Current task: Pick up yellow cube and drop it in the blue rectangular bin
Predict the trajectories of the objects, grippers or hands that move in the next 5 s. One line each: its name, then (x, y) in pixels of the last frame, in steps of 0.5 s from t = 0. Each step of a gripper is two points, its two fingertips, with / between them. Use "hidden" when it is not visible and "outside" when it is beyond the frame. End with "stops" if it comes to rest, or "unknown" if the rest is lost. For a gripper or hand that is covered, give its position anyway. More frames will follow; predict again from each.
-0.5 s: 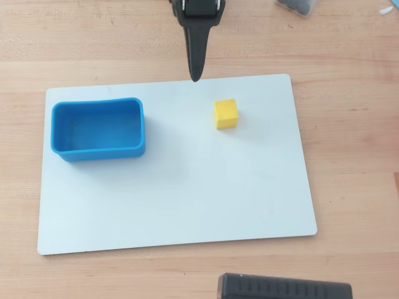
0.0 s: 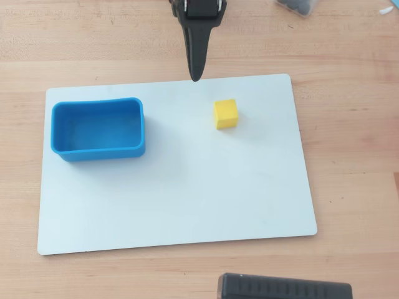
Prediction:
yellow cube: (226, 114) (226, 114) (226, 114) (226, 114) (226, 114) (226, 114) (222, 108) (211, 101) (170, 103) (123, 108) (88, 114)
gripper: (196, 82)/(196, 83) (198, 78)/(198, 78) (218, 91)/(218, 91) (230, 98)/(231, 101) (226, 99)/(232, 117) (221, 101)/(227, 122) (220, 103)/(223, 114) (218, 96)/(220, 108) (136, 96)/(132, 107) (90, 103)/(82, 113) (88, 111)/(79, 121)

